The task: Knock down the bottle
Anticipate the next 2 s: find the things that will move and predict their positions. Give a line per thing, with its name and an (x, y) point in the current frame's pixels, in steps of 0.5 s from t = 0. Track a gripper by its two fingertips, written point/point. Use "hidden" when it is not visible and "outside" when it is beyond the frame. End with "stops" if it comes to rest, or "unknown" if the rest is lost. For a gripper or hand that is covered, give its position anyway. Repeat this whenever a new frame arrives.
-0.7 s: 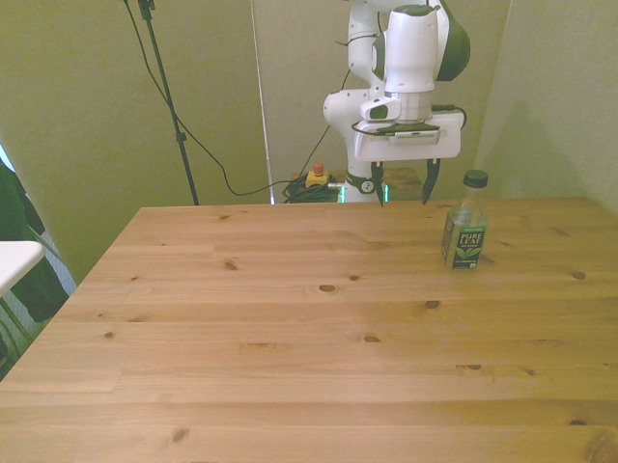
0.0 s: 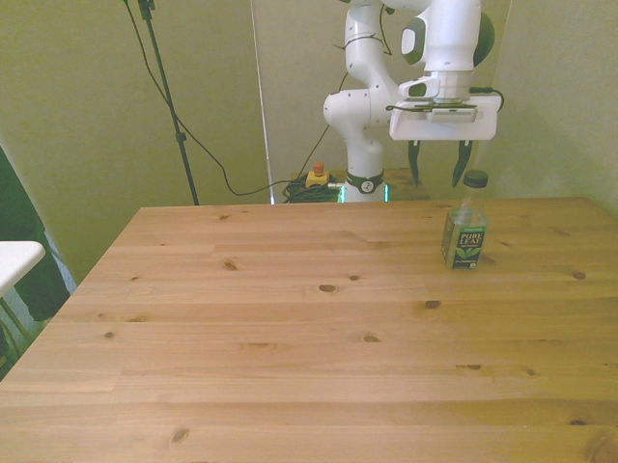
clear Pure Leaf bottle: (465, 228) (465, 228) (466, 228) (469, 237) (481, 266)
robot gripper: (417, 187)/(454, 187) (455, 176)/(476, 177) (465, 177)/(471, 178) (473, 192)/(476, 192) (490, 217)/(492, 217)

